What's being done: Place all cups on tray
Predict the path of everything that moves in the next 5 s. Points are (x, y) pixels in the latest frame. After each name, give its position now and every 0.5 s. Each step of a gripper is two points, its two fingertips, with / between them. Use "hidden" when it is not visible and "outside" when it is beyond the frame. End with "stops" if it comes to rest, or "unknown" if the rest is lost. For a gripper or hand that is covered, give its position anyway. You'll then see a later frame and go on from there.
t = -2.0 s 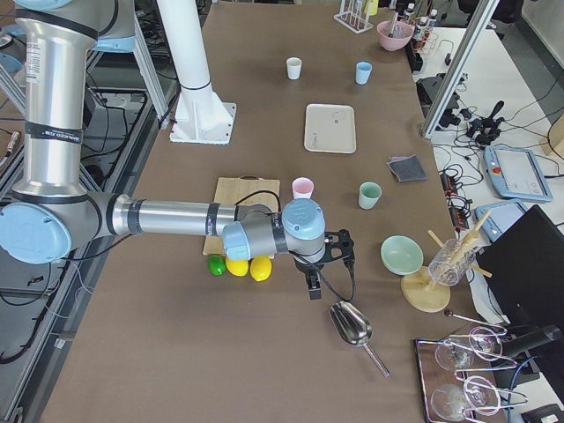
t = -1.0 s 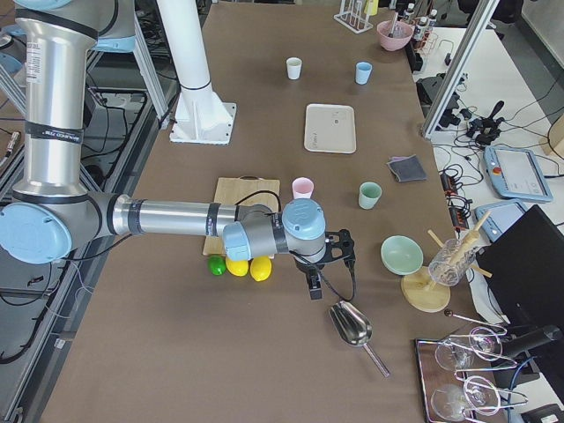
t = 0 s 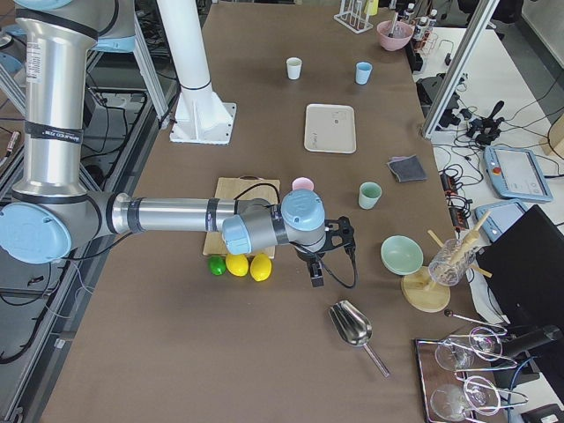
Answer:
pink cup: (302, 191) hidden hidden hidden (303, 191) (308, 181) (323, 149) (328, 137) (330, 131) stops
robot's left gripper: outside outside outside outside outside (326, 8)/(324, 14) (320, 32)/(319, 39) (307, 51)/(305, 59) (300, 53)/(297, 61) (296, 57)/(293, 64) (295, 62)/(294, 64)
robot's right gripper: (312, 248)/(317, 278) (314, 216)/(320, 243) (312, 182)/(314, 206) (307, 182)/(307, 201) (304, 189)/(304, 204) (305, 186)/(305, 186) (323, 152)/(323, 153) (329, 136)/(329, 136) (329, 134)/(329, 135) (330, 137)/(330, 138) (331, 126)/(331, 136)

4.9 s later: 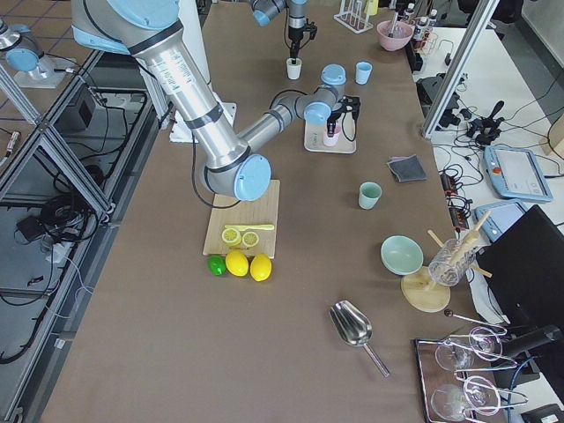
cream cup: (293, 68) (310, 76) (327, 85) (334, 96) (333, 101) (332, 105) stops
green cup: (369, 196) (369, 196) (369, 196) (369, 196) (368, 196) (368, 196) (366, 188) (360, 169) (355, 149) (350, 136) (347, 136)
robot's left gripper: (295, 61)/(293, 64) (306, 71)/(306, 72) (329, 81)/(329, 82) (335, 93)/(335, 94) (331, 98)/(331, 100) (333, 82)/(333, 91) (348, 55)/(345, 65) (356, 54)/(356, 63) (362, 57)/(362, 66) (363, 59)/(363, 67) (364, 64)/(363, 67)
robot's right gripper: (331, 129)/(330, 136) (344, 126)/(343, 144) (361, 157)/(363, 178) (364, 185)/(367, 206) (367, 196)/(368, 215) (366, 202)/(366, 212) (369, 193)/(369, 194) (369, 156)/(369, 157) (355, 145)/(354, 146) (350, 140)/(350, 141) (346, 138)/(346, 138)

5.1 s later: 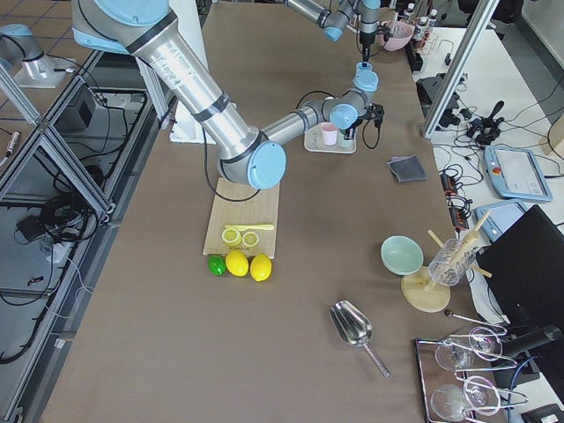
blue cup: (363, 73) hidden hidden hidden (345, 103) stops
robot's left gripper: (364, 64)/(364, 67) (365, 69)/(365, 69) (357, 89)/(357, 89) (345, 98)/(345, 98) (347, 85)/(349, 90) (347, 36)/(345, 45) (342, 5)/(337, 14) outside/(325, 7) stops
robot's right gripper: (346, 137)/(346, 138) (350, 125)/(349, 139) (361, 132)/(361, 151) (362, 133)/(362, 153) (362, 135)/(361, 155) (368, 165)/(370, 188) (359, 211)/(363, 237) (346, 237)/(351, 266) (344, 239)/(350, 267) (342, 240)/(348, 268) (340, 241)/(345, 270)

